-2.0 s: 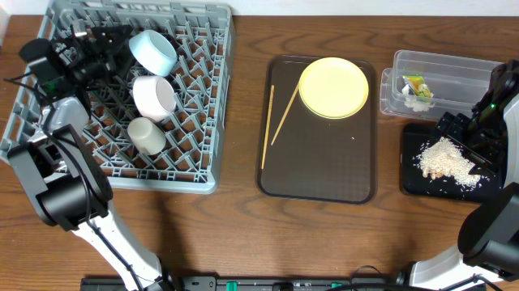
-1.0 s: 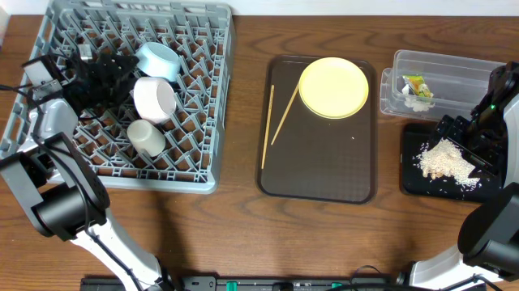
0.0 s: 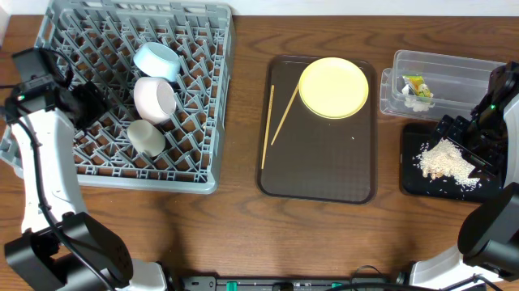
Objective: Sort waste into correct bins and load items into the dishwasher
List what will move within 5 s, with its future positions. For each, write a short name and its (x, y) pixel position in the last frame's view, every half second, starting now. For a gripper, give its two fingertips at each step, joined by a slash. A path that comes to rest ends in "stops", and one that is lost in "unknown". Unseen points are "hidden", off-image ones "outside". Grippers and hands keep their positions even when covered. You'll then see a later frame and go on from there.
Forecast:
grey dish rack: (123, 95) (123, 95) (123, 95) (123, 95) (123, 95) (123, 95) (123, 95) (122, 99) (120, 107) (118, 114) (118, 116)
light blue bowl: (157, 61) (157, 61) (157, 61) (157, 61) (157, 61) (157, 61) (157, 61) (157, 65) (154, 73) (152, 80) (152, 83)
left gripper: (107, 97)/(105, 107) (110, 112)/(107, 120) (116, 118)/(112, 127) (120, 125)/(114, 134) (120, 127)/(114, 135) (120, 129)/(114, 137) (120, 131)/(114, 140) (120, 136)/(114, 144) (122, 143)/(114, 151) (122, 151)/(114, 158) (120, 152)/(112, 160)

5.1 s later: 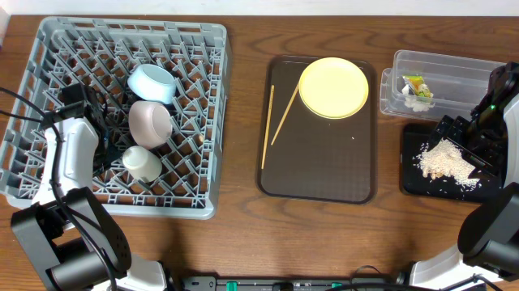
left gripper: (119, 152)/(112, 160) (116, 150)/(109, 158) (132, 117)/(136, 128) (208, 100)/(217, 102) (258, 107)/(274, 110) (273, 92)/(291, 95) (280, 100)/(298, 104) (284, 106)/(304, 111) (283, 109)/(301, 113) (282, 111)/(296, 115) (288, 116)/(300, 120)

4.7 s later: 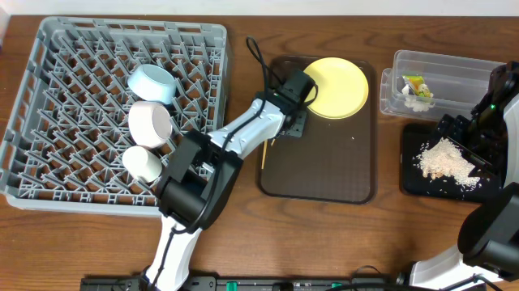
wooden chopstick: (286, 110) (295, 111) (297, 111) (289, 111) (275, 108) (241, 102) (209, 98) (208, 112) (209, 119) stops
left gripper: (281, 112)/(295, 116) (293, 119)/(303, 122) (295, 121)/(301, 123) (285, 122)/(290, 124) (271, 120)/(276, 122) (238, 114)/(243, 115) (207, 109)/(211, 110) (205, 120)/(210, 121) (203, 123)/(213, 124) (238, 110)/(251, 113) (258, 114)/(272, 117)

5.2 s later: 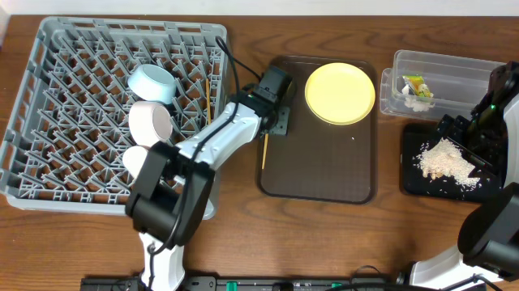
wooden chopstick: (268, 127) (268, 127) (268, 127) (271, 128) (277, 129) (272, 122) (249, 105) (219, 106) (213, 111) (208, 117) (204, 120)
left gripper: (263, 116)/(277, 120) (264, 119)/(279, 122) (267, 121)/(281, 124) (269, 121)/(281, 124) (274, 123)/(280, 125) (270, 120)/(275, 121) (246, 110)/(251, 112) (216, 109)/(222, 109) (211, 110)/(218, 111) (206, 111)/(214, 112) (210, 111)/(218, 112)

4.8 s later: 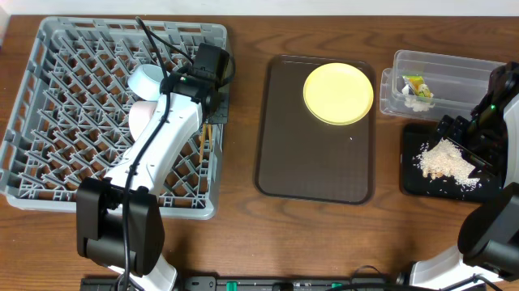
yellow plate: (338, 94) (338, 94) (338, 94) (338, 94) (338, 94) (338, 94) (338, 94) (338, 95) (336, 99) (333, 105) (333, 105)
dark brown tray: (316, 129) (316, 129) (316, 129) (316, 129) (316, 129) (316, 129) (316, 129) (316, 130) (315, 136) (315, 142) (315, 142)
left gripper: (203, 112)/(211, 112) (224, 110)/(233, 112) (244, 109)/(255, 112) (260, 113)/(272, 117) (257, 134)/(269, 138) (254, 156)/(266, 160) (257, 169)/(269, 173) (265, 178)/(276, 183) (276, 194)/(283, 198) (273, 200)/(281, 204) (274, 149)/(285, 153)

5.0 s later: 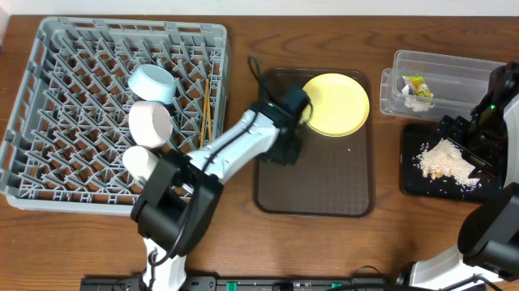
yellow plate: (333, 105) (333, 105) (332, 105) (326, 106) (324, 106) (321, 106) (319, 107) (319, 107) (319, 107) (319, 107) (311, 111)
dark brown tray: (315, 142) (315, 142) (313, 142) (306, 143) (303, 143) (299, 144) stops
left gripper: (274, 149)/(285, 153) (256, 134)/(267, 137) (257, 136)/(264, 137) (251, 137)/(258, 138) (251, 136)/(259, 138) (252, 136)/(261, 138) (261, 134)/(270, 138) (300, 128)/(312, 137) (321, 125)/(335, 138) (319, 127)/(331, 139) (315, 130)/(324, 140)

